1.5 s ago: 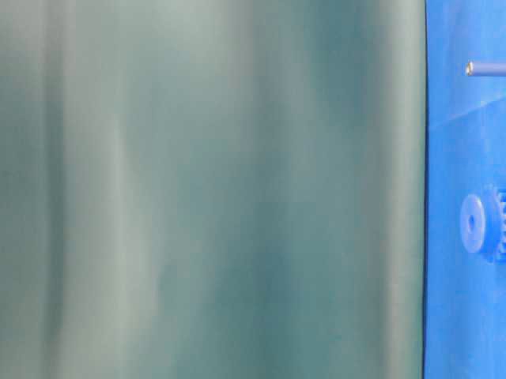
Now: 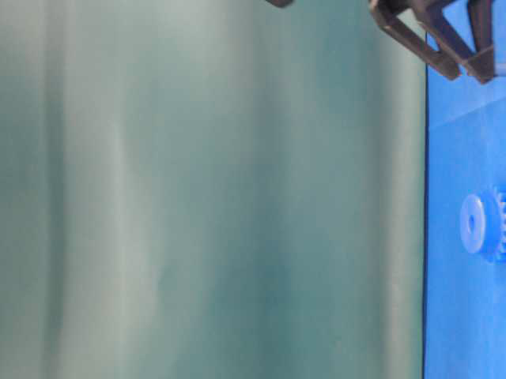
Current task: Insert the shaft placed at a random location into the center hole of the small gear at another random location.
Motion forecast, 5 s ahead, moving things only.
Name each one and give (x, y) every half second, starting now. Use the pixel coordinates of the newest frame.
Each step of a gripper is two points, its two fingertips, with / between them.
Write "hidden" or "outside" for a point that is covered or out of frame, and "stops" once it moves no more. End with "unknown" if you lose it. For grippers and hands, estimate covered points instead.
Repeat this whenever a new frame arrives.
light blue cylindrical shaft: (499, 69) (499, 69) (490, 69) (445, 70) (416, 95) (402, 203) (405, 229) (437, 227) (440, 227) (430, 228) (402, 226)
black robot gripper: (485, 77)/(453, 74) (482, 79)/(462, 77) (469, 80)/(460, 79) (424, 81)/(415, 79) (393, 106)/(386, 104) (382, 214)/(376, 211) (386, 241)/(380, 236) (416, 240)/(410, 235) (419, 241)/(413, 236) (409, 243)/(403, 238) (383, 240)/(376, 235)

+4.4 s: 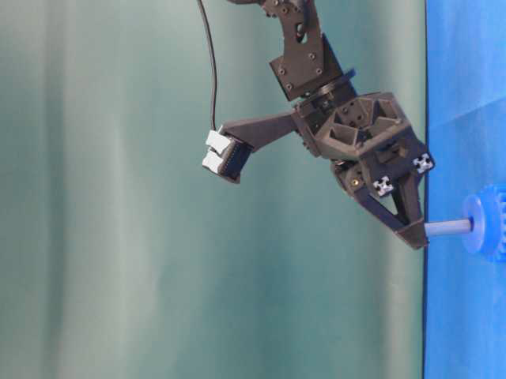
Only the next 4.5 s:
light blue cylindrical shaft: (440, 229) (396, 227) (425, 225) (454, 223) hidden hidden hidden hidden (490, 222) (490, 222)
black robot gripper: (419, 244)/(413, 239) (377, 240)/(370, 235) (404, 239)/(398, 234) (433, 238)/(425, 233) (459, 234)/(452, 230) (466, 234)/(459, 229) (477, 241)/(450, 224) (445, 245)/(413, 222) (398, 230)/(374, 210) (408, 182)/(384, 168)

